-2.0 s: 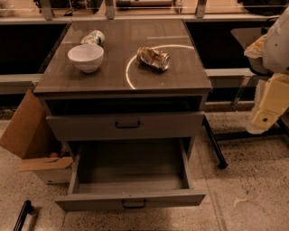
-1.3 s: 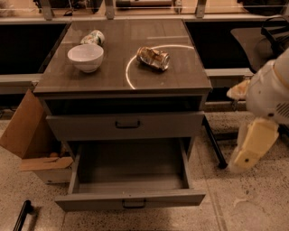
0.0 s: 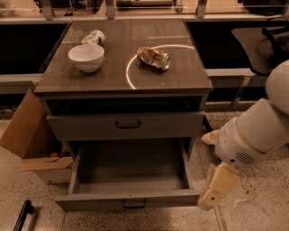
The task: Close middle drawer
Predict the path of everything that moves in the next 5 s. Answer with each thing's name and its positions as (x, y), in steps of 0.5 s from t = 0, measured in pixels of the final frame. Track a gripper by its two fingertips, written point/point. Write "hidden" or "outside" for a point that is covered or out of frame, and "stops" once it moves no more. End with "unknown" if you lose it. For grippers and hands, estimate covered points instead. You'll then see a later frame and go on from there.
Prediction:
robot gripper: (202, 139)/(203, 207) (195, 151)/(195, 215) (189, 164)/(186, 223) (184, 169)/(185, 226) (180, 174)/(183, 229) (177, 183)/(181, 229) (172, 199)/(177, 226) (173, 206)/(176, 218) (173, 209)/(174, 215) (171, 210)/(173, 215) (170, 211)/(172, 216)

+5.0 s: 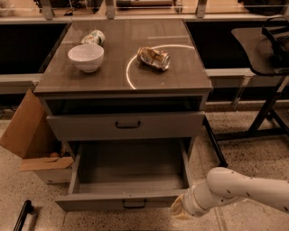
gray drawer with black handle: (131, 175) (131, 175) (131, 175) (131, 170) (131, 164) (131, 160) (131, 158) (131, 155) (131, 151) (131, 148) (131, 147)
robot gripper: (170, 211)/(172, 216) (170, 206)/(172, 211) (170, 204)/(172, 209) (169, 197)/(171, 202) (168, 190)/(170, 195) (168, 184)/(169, 188) (168, 178)/(169, 182) (169, 172)/(171, 176) (169, 166)/(171, 169) (169, 162)/(171, 165) (169, 160)/(171, 163)

